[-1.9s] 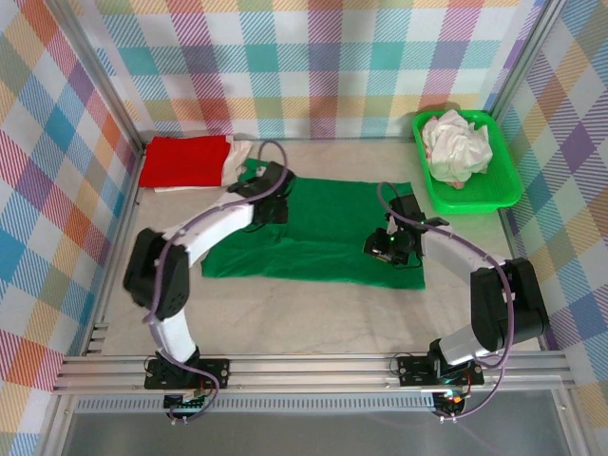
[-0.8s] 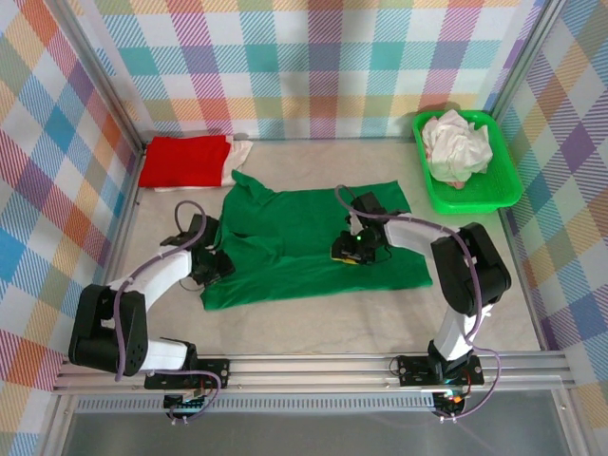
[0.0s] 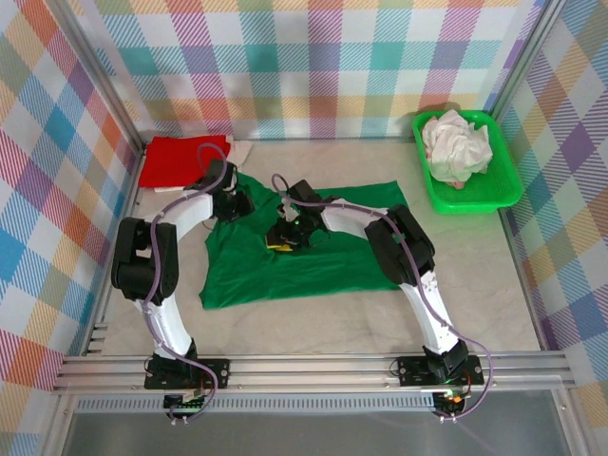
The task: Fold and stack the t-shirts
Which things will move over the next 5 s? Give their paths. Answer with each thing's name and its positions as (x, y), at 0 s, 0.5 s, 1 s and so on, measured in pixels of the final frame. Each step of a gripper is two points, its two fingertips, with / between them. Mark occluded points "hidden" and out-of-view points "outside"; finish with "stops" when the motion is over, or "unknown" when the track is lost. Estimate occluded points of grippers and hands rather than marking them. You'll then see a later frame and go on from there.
robot's left gripper: (241, 213)/(249, 209) (226, 238)/(235, 234) (215, 242)/(225, 237) (217, 245)/(227, 241) (218, 244)/(228, 240) (220, 220)/(231, 215) (230, 183)/(244, 176) (229, 178)/(242, 173) (239, 166)/(239, 166) (236, 152)/(236, 152) (240, 169)/(243, 167)
robot's right gripper: (268, 246)/(275, 248) (272, 241)/(272, 241) (269, 227)/(277, 229) (265, 234)/(273, 236) (267, 236)/(267, 236) (275, 218)/(283, 220) (328, 199)/(341, 203) (343, 207)/(355, 211) (356, 198)/(369, 202) (379, 175)/(395, 182) (381, 178)/(397, 183)

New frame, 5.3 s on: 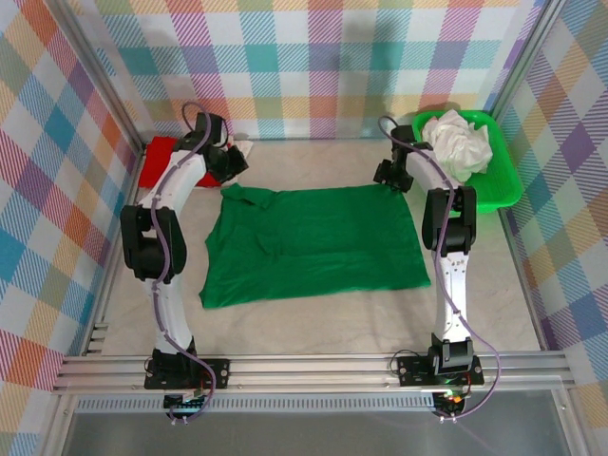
robot's left gripper: (241, 171)/(245, 169) (243, 191)/(251, 185) (249, 200)/(258, 192) (239, 201)/(248, 193) (228, 186)/(237, 179) (232, 190)/(232, 189) (233, 172)/(233, 172) (227, 188)/(236, 181) (223, 191)/(232, 184) (219, 197)/(228, 190) (223, 183)/(225, 181)
robot's right gripper: (380, 181)/(396, 186) (378, 182)/(393, 188) (378, 182)/(393, 189) (378, 183)/(392, 190) (379, 184)/(393, 192) (381, 185)/(393, 191) (386, 181)/(400, 187) (387, 182)/(397, 187) (391, 187)/(392, 187) stops

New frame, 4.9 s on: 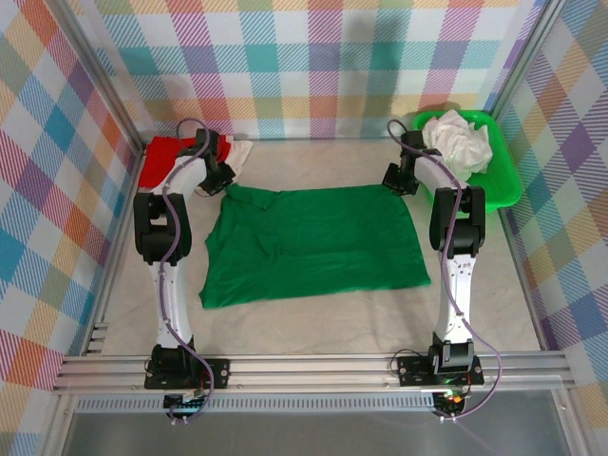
green t-shirt: (312, 244) (312, 245) (312, 245) (313, 245) (312, 252) (312, 259) (312, 262) (312, 262) (312, 262) (310, 260) (309, 253)
robot's left gripper: (223, 186)/(225, 184) (227, 174)/(228, 173) (230, 165)/(230, 164) (229, 182)/(229, 182) (223, 214)/(223, 214) (223, 227)/(223, 227) (221, 275)/(229, 263) (265, 256)/(278, 255) (263, 261)/(277, 261) (251, 270)/(263, 270) (242, 273)/(250, 272)
robot's right gripper: (391, 187)/(391, 188) (393, 191)/(393, 191) (400, 181)/(400, 181) (403, 188)/(403, 188) (412, 197)/(412, 197) (415, 215)/(415, 215) (412, 232)/(426, 237) (396, 229)/(410, 233) (404, 232)/(414, 236) (404, 228)/(404, 228) (410, 208)/(410, 208)

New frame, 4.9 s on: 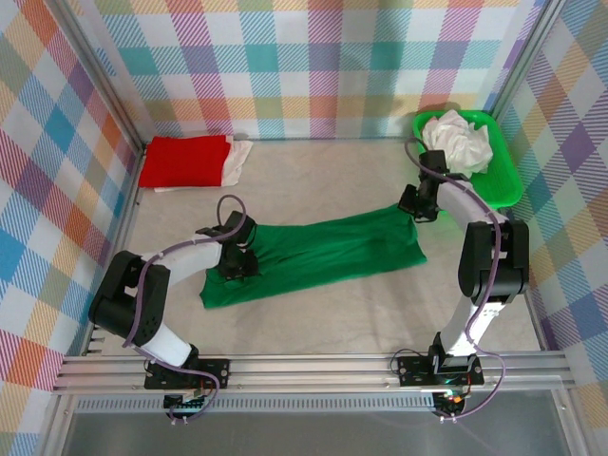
green t-shirt: (310, 254) (308, 253) (307, 252) (306, 251) (306, 252) (310, 255) (310, 258) (314, 258) (319, 255) (320, 250) (321, 248)
robot's left gripper: (242, 273)/(250, 272) (241, 273)/(249, 271) (233, 267)/(243, 263) (235, 257)/(246, 253) (246, 238)/(256, 234) (286, 190)/(295, 188) (270, 196)/(281, 193) (249, 218)/(257, 213) (286, 184)/(294, 180) (292, 188)/(302, 184) (302, 187)/(312, 184)
robot's right gripper: (410, 210)/(410, 210) (406, 193)/(418, 199) (379, 205)/(389, 208) (367, 215)/(377, 217) (372, 242)/(383, 244) (343, 303)/(358, 305) (332, 238)/(346, 240) (285, 200)/(296, 200) (324, 190)/(333, 195) (334, 185)/(343, 191) (329, 177)/(339, 183)

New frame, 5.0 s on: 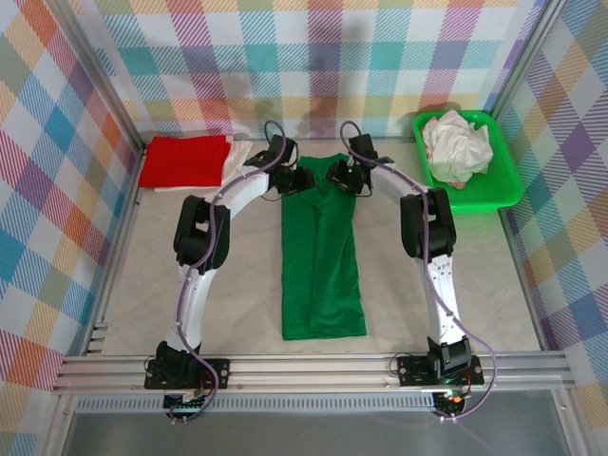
robot's left gripper: (302, 187)/(312, 184) (300, 193)/(306, 191) (309, 198)/(309, 198) (306, 185)/(306, 185) (298, 190)/(308, 187) (302, 194)/(305, 193) (305, 189)/(305, 189) (300, 186)/(300, 186) (284, 208)/(290, 207) (295, 184)/(302, 182) (303, 180)/(309, 178)
robot's right gripper: (329, 177)/(339, 183) (329, 176)/(339, 182) (332, 176)/(342, 182) (334, 176)/(344, 183) (335, 177)/(345, 183) (335, 176)/(344, 183) (335, 176)/(344, 183) (337, 176)/(346, 183) (338, 170)/(349, 177) (343, 204)/(353, 209) (347, 232)/(355, 236)

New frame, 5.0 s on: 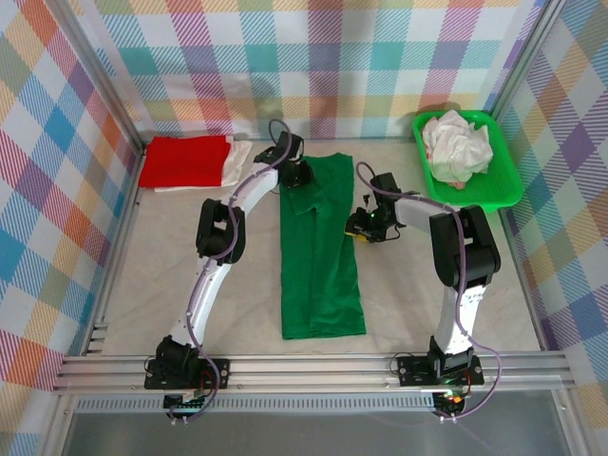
green t-shirt: (319, 247) (314, 225) (313, 222) stops
robot's left gripper: (304, 180)/(309, 178) (301, 160)/(306, 157) (287, 147)/(299, 139) (269, 265)/(283, 263) (272, 292)/(282, 290) (276, 297)/(284, 294) (284, 298)/(291, 296) (278, 302)/(286, 300) (282, 301)/(282, 301) stops
robot's right gripper: (347, 232)/(355, 236) (346, 229)/(354, 233) (346, 212)/(356, 217) (354, 280)/(365, 285) (349, 287)/(360, 291) (348, 287)/(359, 292) (348, 287)/(359, 292) (348, 287)/(359, 293) (347, 288)/(359, 293) (347, 290)/(356, 294) (340, 291)/(348, 295)

